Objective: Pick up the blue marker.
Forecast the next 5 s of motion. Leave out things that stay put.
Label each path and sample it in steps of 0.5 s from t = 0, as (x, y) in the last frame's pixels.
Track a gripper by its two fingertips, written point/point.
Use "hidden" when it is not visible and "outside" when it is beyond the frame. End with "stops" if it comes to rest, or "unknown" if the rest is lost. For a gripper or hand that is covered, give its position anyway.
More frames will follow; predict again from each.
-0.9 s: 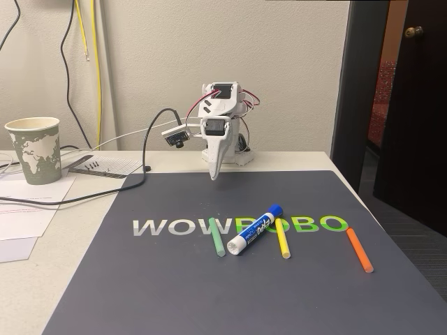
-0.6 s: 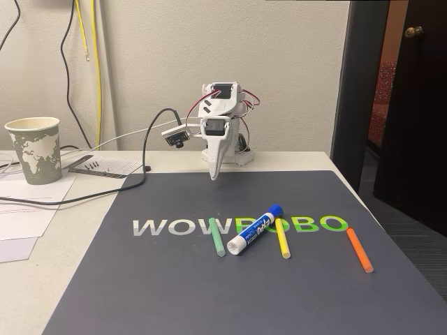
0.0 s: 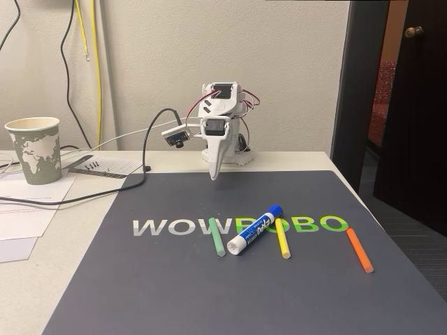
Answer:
blue Expo marker: (255, 229) (255, 229) (255, 229) (255, 229) (255, 229) (255, 229) (255, 229) (255, 229) (255, 229) (248, 227) (237, 223)
green chalk stick: (217, 237) (217, 237) (217, 237) (217, 237) (217, 237) (217, 237) (217, 237) (217, 237) (217, 237) (208, 237) (193, 239)
gripper: (212, 179)/(211, 179) (211, 179)/(211, 178) (202, 170)/(202, 170) (197, 153)/(197, 153) (200, 137)/(200, 136) (227, 125)/(227, 124) (241, 154)/(247, 152) (240, 175)/(263, 173) (232, 197)/(264, 199) (230, 213)/(257, 217) (229, 220)/(253, 224)

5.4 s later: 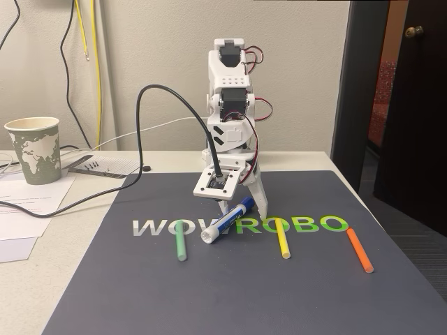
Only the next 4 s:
blue Expo marker: (228, 220) (227, 218) (225, 215) (227, 195) (228, 154) (223, 121) (215, 98) (198, 83) (181, 77)
green chalk stick: (181, 240) (153, 243) (124, 246) (96, 249) (49, 254) hidden hidden hidden hidden
gripper: (229, 221)/(255, 224) (230, 220)/(231, 220) (230, 220)/(231, 220) (234, 203)/(235, 203) (234, 168)/(236, 168) (233, 133)/(234, 133) (227, 116)/(228, 116) (211, 103)/(211, 102) (193, 96)/(193, 95)

